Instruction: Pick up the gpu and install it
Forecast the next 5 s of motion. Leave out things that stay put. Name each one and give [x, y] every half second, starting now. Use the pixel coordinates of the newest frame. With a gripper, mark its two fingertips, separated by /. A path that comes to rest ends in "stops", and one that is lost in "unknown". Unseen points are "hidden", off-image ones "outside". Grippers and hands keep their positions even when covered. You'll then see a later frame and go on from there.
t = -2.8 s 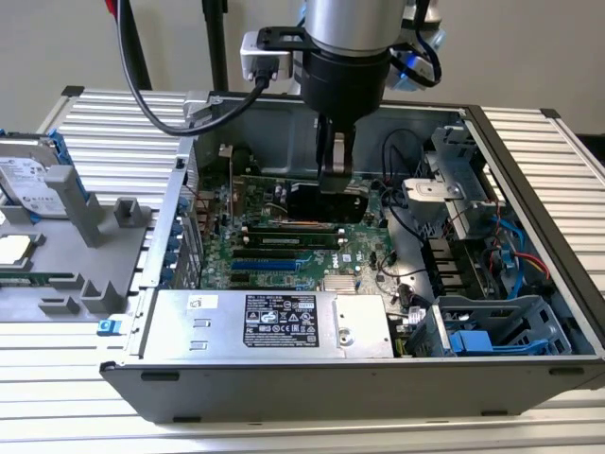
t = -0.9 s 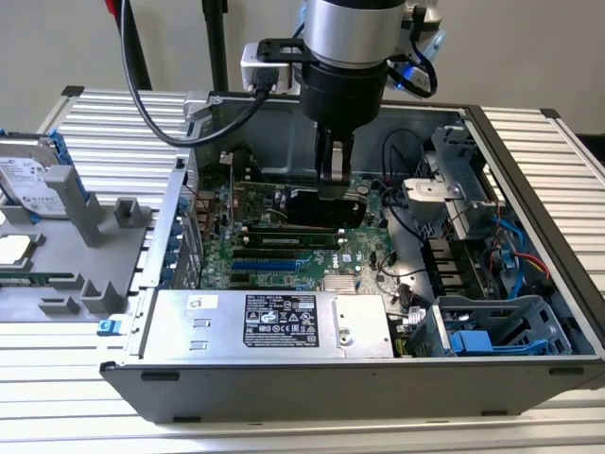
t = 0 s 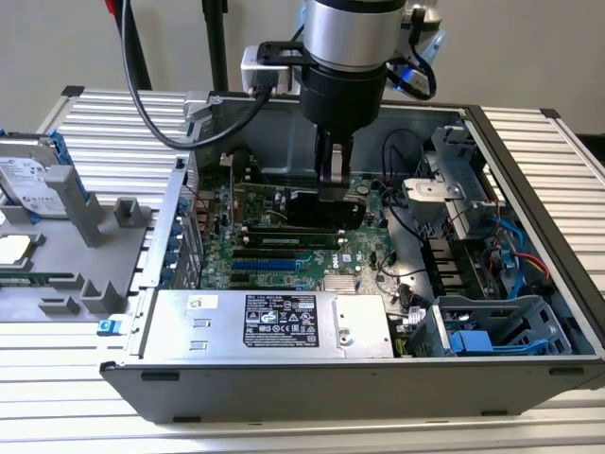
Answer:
graphics card with black cooler: [297, 207] [298, 209] [299, 211] [299, 212] [299, 213] [300, 213] [300, 213] [296, 213] [292, 213] [289, 213] [285, 213]

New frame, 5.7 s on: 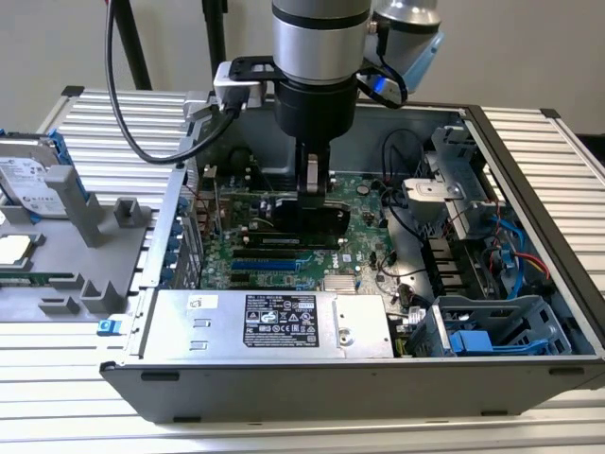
graphics card with black cooler: [280, 214] [278, 215] [277, 216] [276, 218] [274, 219] [274, 220] [273, 221] [272, 222] stops
gripper: [306, 225]/[306, 225] [303, 226]/[303, 226] [301, 227]/[301, 227] [301, 228]/[301, 228] [300, 229]/[300, 229] [299, 230]/[299, 230] stops

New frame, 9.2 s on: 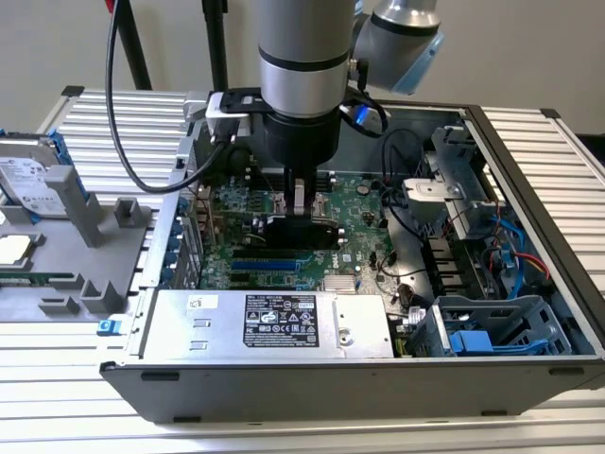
graphics card with black cooler: [271, 232] [271, 233] [271, 234] [271, 235] [271, 237] [270, 239] [269, 240] stops
gripper: [297, 240]/[297, 240] [297, 241]/[297, 241] [297, 242]/[297, 242] [297, 244]/[297, 244] [297, 246]/[297, 246] [296, 249]/[296, 249] [296, 251]/[296, 251] stops

